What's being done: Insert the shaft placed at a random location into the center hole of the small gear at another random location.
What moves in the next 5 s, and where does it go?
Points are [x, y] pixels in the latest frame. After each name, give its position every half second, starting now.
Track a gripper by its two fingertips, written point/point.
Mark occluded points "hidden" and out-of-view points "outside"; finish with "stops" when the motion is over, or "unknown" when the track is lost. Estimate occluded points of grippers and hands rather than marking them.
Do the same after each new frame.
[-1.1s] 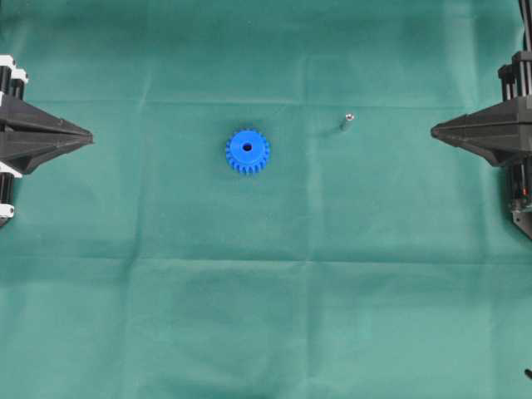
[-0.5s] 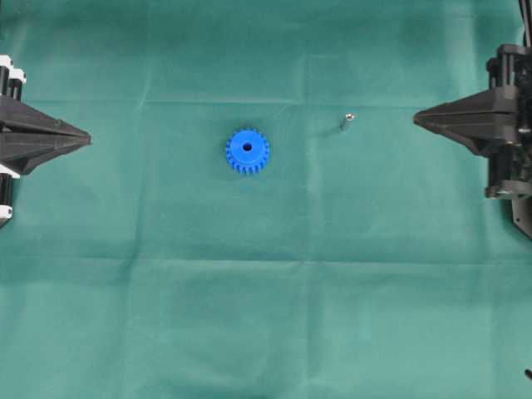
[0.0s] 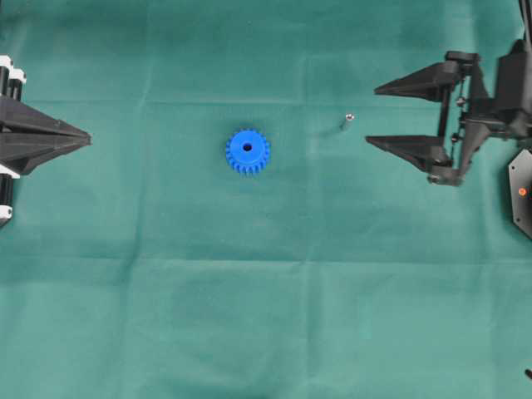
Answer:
small metal shaft: [347, 122] [347, 122] [347, 121] [346, 119] [344, 115] [343, 110] [325, 114] [282, 130] [252, 143] [247, 144] [247, 145]
robot's right gripper: [364, 138]/[372, 86] [341, 133]/[354, 91] [336, 133]/[349, 95] [342, 116]/[344, 110] [338, 112]/[340, 106] [338, 103]/[340, 96] [330, 104]/[333, 97] [272, 128]/[273, 121] [240, 140]/[241, 133] [238, 141]/[239, 134] [235, 144]/[236, 137]

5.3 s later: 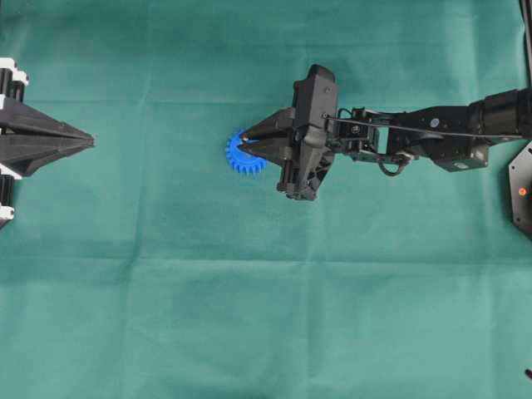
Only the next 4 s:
robot's right gripper: [236, 144]/[237, 137] [235, 134]/[236, 126] [234, 136]/[236, 128] [236, 140]/[237, 133] [238, 144]/[239, 138] [238, 145]/[239, 138] [234, 163]/[243, 120] [240, 156]/[247, 116] [262, 158]/[269, 117]

